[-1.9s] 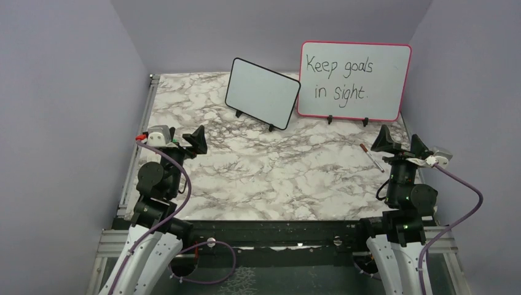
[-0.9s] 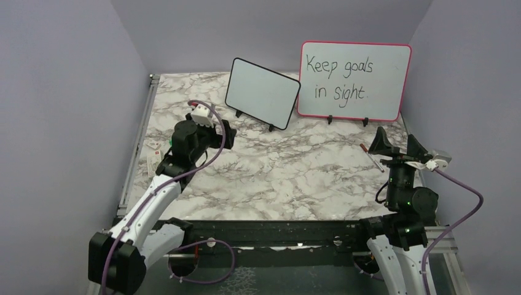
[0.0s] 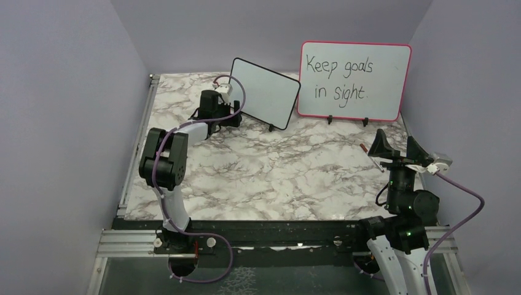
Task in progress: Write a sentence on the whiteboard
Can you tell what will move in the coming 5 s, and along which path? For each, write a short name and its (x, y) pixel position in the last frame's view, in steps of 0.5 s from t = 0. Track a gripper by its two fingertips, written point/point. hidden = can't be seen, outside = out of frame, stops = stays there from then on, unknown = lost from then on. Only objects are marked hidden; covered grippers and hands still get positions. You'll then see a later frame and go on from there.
small black-framed whiteboard: (262, 94) (262, 94) (263, 93) (261, 96) (261, 108) (261, 125) (269, 137) (280, 142) (282, 145) stops
robot's left gripper: (224, 115)/(241, 117) (232, 111)/(242, 114) (238, 110)/(240, 111) (238, 117)/(240, 118) (244, 135)/(246, 135) (248, 155)/(250, 155) (257, 170)/(259, 170) (269, 176)/(272, 175) (264, 177)/(277, 175) (254, 152)/(280, 153) (216, 123)/(244, 126)
robot's right gripper: (381, 128)/(409, 134) (381, 128)/(409, 134) (381, 128)/(409, 134) (382, 130)/(410, 136) (384, 132)/(412, 138) (384, 134)/(411, 139) (384, 134)/(411, 140) (383, 135)/(409, 140) (383, 135)/(409, 141) (373, 129)/(401, 135) (348, 128)/(375, 132)

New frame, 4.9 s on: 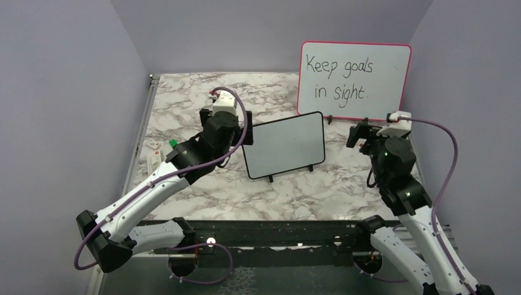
white marker pen: (373, 159) hidden (373, 159) (372, 159) (364, 158) (355, 157) (350, 152) (347, 146) (338, 132) (306, 135) (285, 143)
red marker cap: (363, 147) hidden (363, 147) (363, 147) (359, 146) (355, 144) (351, 138) (348, 131) (337, 114) (297, 119) (273, 130)
robot's left gripper: (222, 124)/(249, 126) (202, 128)/(231, 132) (190, 126)/(219, 128) (188, 127)/(217, 128) (189, 126)/(218, 128) (190, 126)/(219, 128) (193, 126)/(221, 129) (204, 126)/(231, 131) (217, 127)/(241, 131) (227, 124)/(250, 128) (241, 127)/(258, 128)
robot's right gripper: (353, 126)/(381, 131) (353, 132)/(378, 140) (371, 139)/(390, 153) (361, 150)/(378, 161) (358, 158)/(367, 164) (351, 159)/(355, 160) (349, 158)/(351, 159) (345, 152)/(347, 153) (342, 129)/(344, 129) (309, 131)/(310, 130) (282, 143)/(283, 142)

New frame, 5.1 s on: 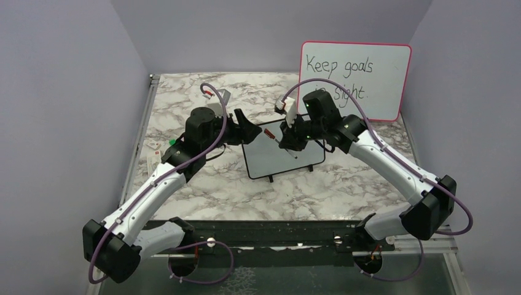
white marker pen: (282, 145) (280, 148) (278, 151) (275, 153) (269, 148) (264, 143) (265, 139) (268, 139) (269, 138) (271, 141) (273, 143)
red marker cap: (269, 133) (265, 137) (262, 141) (257, 145) (251, 142) (245, 139) (247, 137) (250, 137) (251, 135) (254, 137) (255, 138)
robot's left gripper: (248, 128)/(261, 128) (259, 133)/(266, 132) (266, 134)/(267, 134) (257, 139)/(258, 139) (249, 139)/(249, 139) (243, 134)/(244, 134) (245, 132)/(246, 131) (249, 131)/(250, 131) (250, 130)/(251, 129) (253, 131)/(253, 130) (254, 133)/(255, 132)
robot's right gripper: (280, 145)/(281, 144) (275, 148)/(276, 147) (274, 148)/(274, 147) (268, 155)/(277, 136) (272, 144)/(287, 129) (269, 142)/(281, 134) (263, 142)/(268, 138) (264, 141)/(266, 139) (266, 138)/(267, 137) (266, 141)/(267, 139) (266, 143)/(267, 142)

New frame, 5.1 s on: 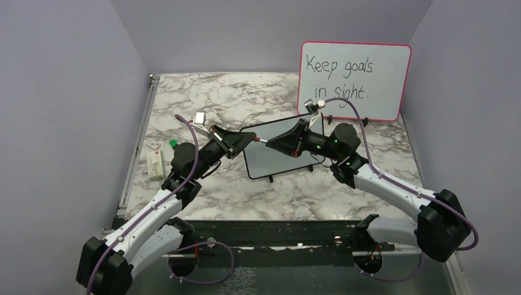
white marker pen: (273, 143) (266, 145) (274, 151) (289, 146) (303, 143) (308, 141) stops
red marker cap: (256, 139) (248, 140) (238, 137) (233, 133) hidden (216, 143) stops
robot's left gripper: (254, 133)/(254, 132) (251, 139)/(251, 138) (236, 134)/(237, 134) (229, 130)/(230, 130) (222, 139)/(223, 139) (215, 141)/(217, 141) (215, 138)/(218, 138) (203, 134)/(220, 132) (188, 116)/(212, 113) (192, 113)/(216, 114) (223, 114)/(239, 119)
robot's right gripper: (266, 143)/(267, 143) (266, 147)/(266, 146) (276, 155)/(277, 153) (291, 148)/(292, 146) (302, 144)/(304, 142) (307, 142)/(309, 141) (307, 142)/(309, 140) (309, 142)/(311, 141) (310, 141)/(312, 139) (308, 137)/(310, 135) (307, 137)/(309, 136)

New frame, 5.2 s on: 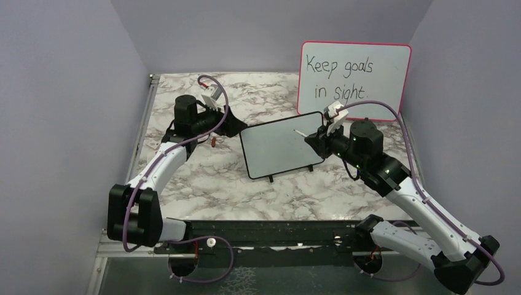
white marker pen: (308, 138) (304, 139) (300, 141) (289, 148) (279, 153) (273, 157) (269, 159) (265, 159) (260, 159) stops
robot's left gripper: (236, 119)/(247, 124) (252, 129)/(255, 131) (256, 131)/(256, 132) (253, 140)/(253, 140) stops
robot's right gripper: (306, 138)/(308, 136) (303, 139)/(305, 138) (298, 142)/(300, 141) (287, 149)/(288, 147) (275, 152)/(277, 150) (271, 158)/(273, 156) (266, 158)/(268, 156) (263, 159)/(265, 157) (258, 156)/(259, 154) stops

